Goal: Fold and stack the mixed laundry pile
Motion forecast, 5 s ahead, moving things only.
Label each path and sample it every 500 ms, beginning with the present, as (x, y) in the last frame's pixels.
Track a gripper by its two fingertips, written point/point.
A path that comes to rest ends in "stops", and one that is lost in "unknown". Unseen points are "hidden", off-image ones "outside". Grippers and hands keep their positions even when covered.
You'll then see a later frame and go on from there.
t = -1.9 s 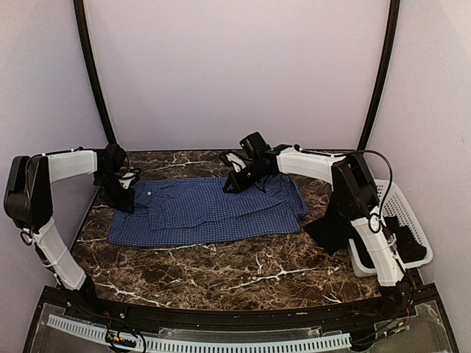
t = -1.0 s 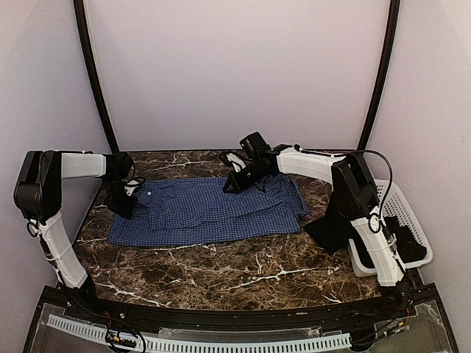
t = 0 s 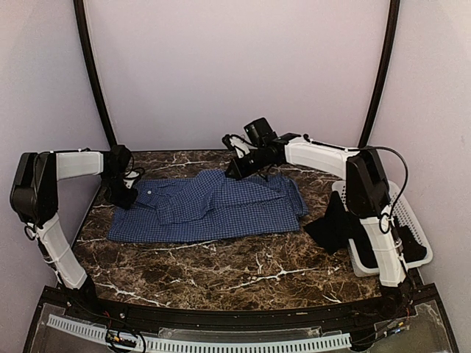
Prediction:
blue checked shirt: (208, 208) (208, 207) (208, 207) (208, 207) (208, 207) (208, 207) (208, 206) (208, 207) (207, 207) (208, 209) (219, 219)
robot's left gripper: (128, 208)/(128, 208) (129, 207)/(130, 207) (132, 192)/(142, 193) (155, 211)/(163, 208) (156, 216)/(163, 212) (159, 206)/(159, 206) (154, 177)/(155, 177) (145, 202)/(150, 200) (139, 196)/(149, 193) (145, 219)/(152, 219) (197, 245)/(205, 247)
robot's right gripper: (225, 176)/(226, 176) (227, 181)/(228, 181) (228, 182)/(228, 182) (229, 185)/(229, 185) (229, 185)/(229, 184) (229, 185)/(229, 184) (232, 183)/(232, 182) (235, 191)/(242, 188) (247, 205)/(254, 204) (255, 212)/(261, 211) (263, 184)/(269, 182)

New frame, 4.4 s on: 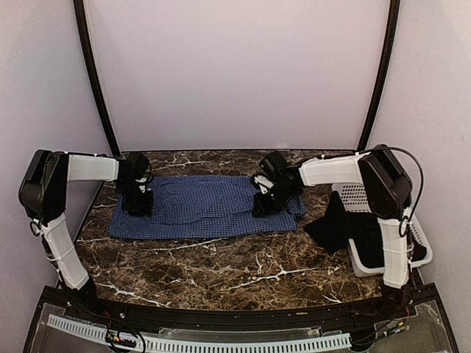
blue checked shirt: (207, 207) (217, 218) (224, 224) (224, 224) (240, 230) (242, 230) (241, 229) (241, 230) (240, 232) (239, 234) (239, 228)
robot's left gripper: (143, 216)/(151, 215) (187, 241)/(194, 243) (189, 195)/(207, 198) (193, 213)/(200, 214) (217, 247)/(221, 249) (220, 242)/(228, 244) (201, 237)/(212, 239) (181, 280)/(191, 280) (189, 287)/(197, 287) (196, 297)/(196, 297) (194, 275)/(195, 275)
robot's right gripper: (254, 216)/(261, 214) (262, 186)/(267, 185) (267, 165)/(277, 163) (261, 204)/(268, 203) (254, 194)/(260, 193) (257, 188)/(265, 186) (275, 201)/(284, 200) (294, 258)/(301, 258) (289, 280)/(295, 280) (282, 293)/(282, 293) (279, 271)/(279, 271)

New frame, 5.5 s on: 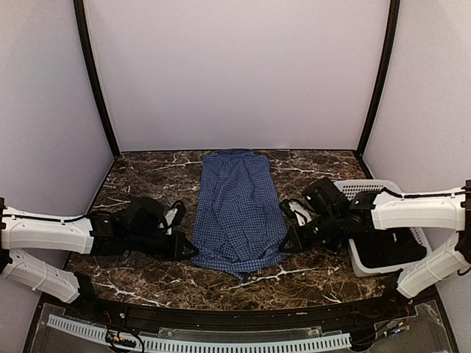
blue checked shirt: (238, 215) (238, 196) (238, 188) (237, 184) (233, 183) (231, 183) (232, 183) (231, 187) (231, 208) (231, 222) (233, 219)
robot's left gripper: (197, 251)/(197, 251) (200, 190)/(200, 190) (201, 185)/(201, 185) (201, 178)/(202, 178) (188, 168)/(200, 163) (179, 180)/(193, 173) (206, 205)/(217, 198) (207, 212)/(216, 204) (207, 252)/(215, 244) (194, 213)/(207, 209) (205, 246)/(221, 240)
robot's right gripper: (280, 249)/(280, 249) (269, 194)/(269, 194) (266, 178)/(267, 178) (265, 178)/(265, 178) (268, 163)/(278, 164) (252, 171)/(261, 173) (232, 195)/(239, 199) (242, 201)/(249, 204) (244, 240)/(252, 242) (243, 222)/(251, 224) (237, 238)/(244, 241)

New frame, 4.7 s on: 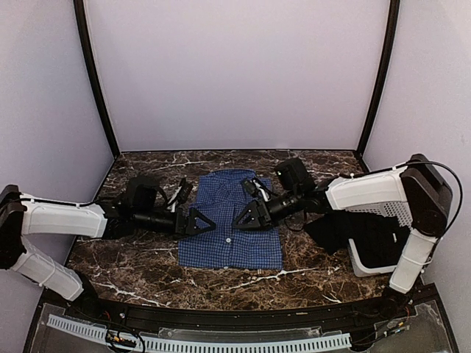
robot's left gripper: (200, 231)/(215, 227) (208, 242)/(222, 237) (206, 232)/(222, 229) (210, 229)/(226, 227) (210, 232)/(226, 231) (209, 233)/(225, 232) (204, 225)/(222, 223) (213, 213)/(227, 209) (207, 232)/(219, 223) (194, 226)/(210, 223) (206, 232)/(220, 256)
robot's right gripper: (233, 227)/(240, 229) (244, 231)/(251, 234) (258, 212)/(263, 213) (268, 201)/(275, 201) (265, 208)/(272, 205) (266, 194)/(267, 194) (267, 197)/(276, 194) (249, 188)/(259, 189) (251, 228)/(258, 233) (258, 228)/(264, 230) (233, 200)/(237, 200)

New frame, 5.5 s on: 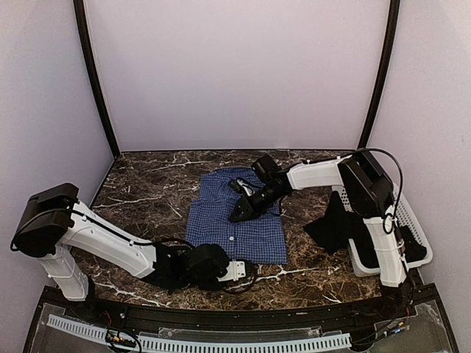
blue checked shirt: (236, 218) (234, 221) (239, 236) (243, 252) (244, 245) (245, 239) (245, 229) stops
robot's left gripper: (226, 257)/(228, 274) (232, 259)/(232, 260) (233, 274)/(233, 276) (234, 272)/(234, 274) (240, 228)/(240, 229) (243, 211)/(243, 213) (245, 197)/(245, 199) (240, 194)/(241, 203) (205, 156)/(217, 168) (185, 201)/(199, 200) (202, 204)/(208, 202)
robot's right gripper: (230, 221)/(234, 221) (230, 223)/(233, 223) (231, 232)/(235, 231) (237, 202)/(242, 201) (240, 213)/(242, 212) (238, 217)/(239, 217) (238, 218)/(239, 218) (247, 201)/(253, 200) (282, 154)/(292, 154) (284, 196)/(295, 197) (284, 205)/(286, 205)

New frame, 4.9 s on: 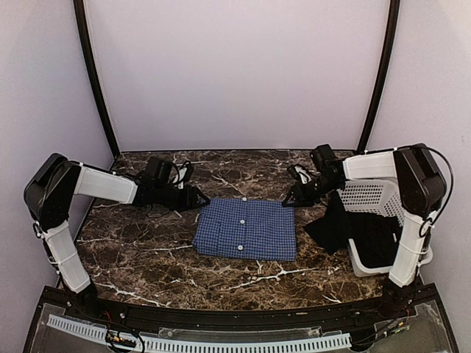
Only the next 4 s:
blue checked shirt: (245, 229) (245, 221) (240, 221) (240, 217) (240, 217) (239, 216) (239, 215) (239, 215) (235, 215)
robot's left gripper: (200, 205)/(209, 202) (198, 194)/(198, 194) (198, 203)/(198, 203) (180, 187)/(194, 182) (217, 209)/(228, 204) (207, 226)/(213, 216) (188, 208)/(200, 199) (211, 182)/(225, 173) (208, 195)/(221, 186)
robot's right gripper: (283, 205)/(288, 205) (287, 191)/(287, 191) (279, 201)/(279, 201) (278, 178)/(292, 179) (245, 210)/(255, 214) (253, 222)/(260, 229) (259, 204)/(268, 209) (253, 183)/(261, 189) (259, 185)/(267, 193)

